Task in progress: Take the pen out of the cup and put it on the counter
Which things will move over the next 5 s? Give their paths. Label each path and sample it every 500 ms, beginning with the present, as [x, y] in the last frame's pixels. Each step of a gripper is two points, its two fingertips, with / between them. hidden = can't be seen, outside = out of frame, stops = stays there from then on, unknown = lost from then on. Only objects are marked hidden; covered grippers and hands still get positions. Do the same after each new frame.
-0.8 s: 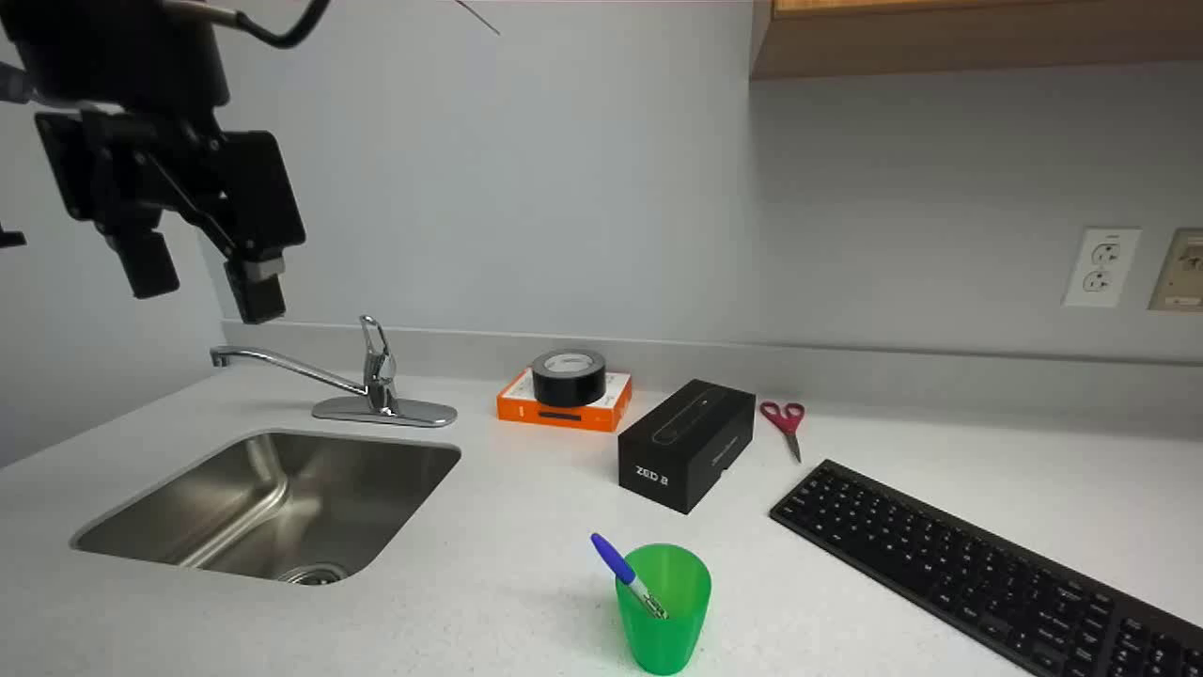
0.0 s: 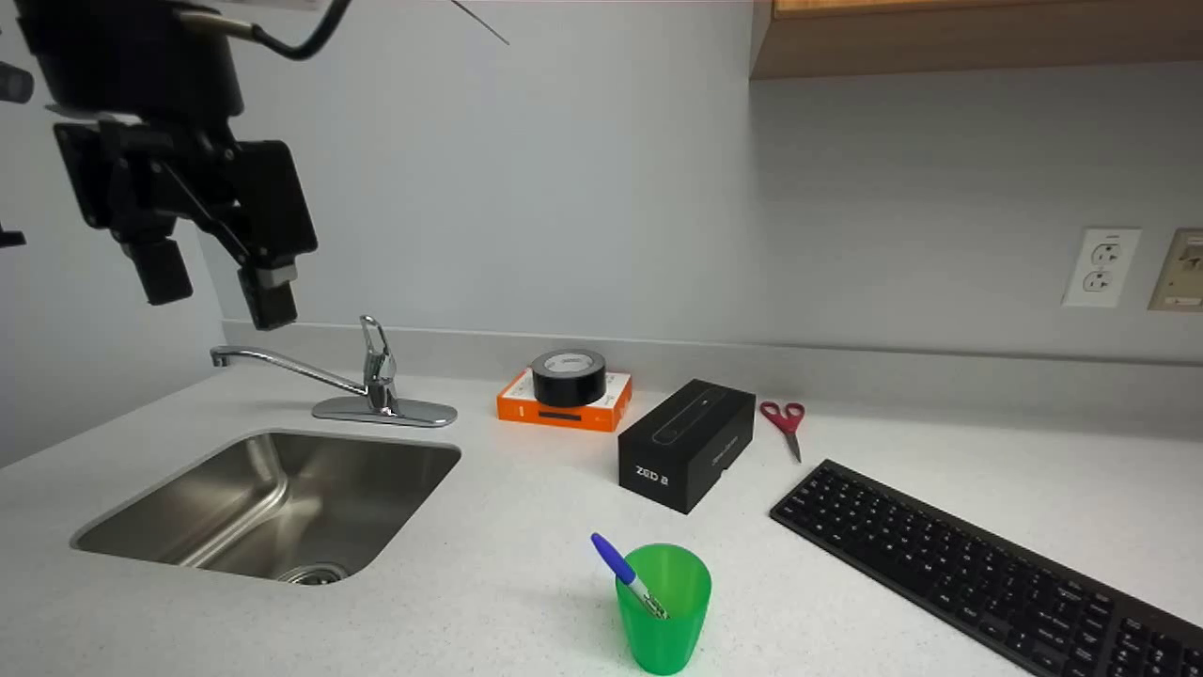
blue-capped pen: [628, 575] [628, 575] [628, 575] [628, 575] [628, 575] [628, 575] [628, 575] [634, 551] [643, 518] [572, 457] [509, 431]
black robot gripper: [171, 299]/[276, 323] [353, 366]/[445, 392] [425, 411]/[512, 438] [469, 451]/[553, 479] [513, 489]/[591, 517] [555, 519]/[610, 542] [596, 549]/[628, 567] [613, 527]/[635, 542] [621, 487]/[637, 499] [552, 435]/[566, 444] [490, 417]/[503, 424]

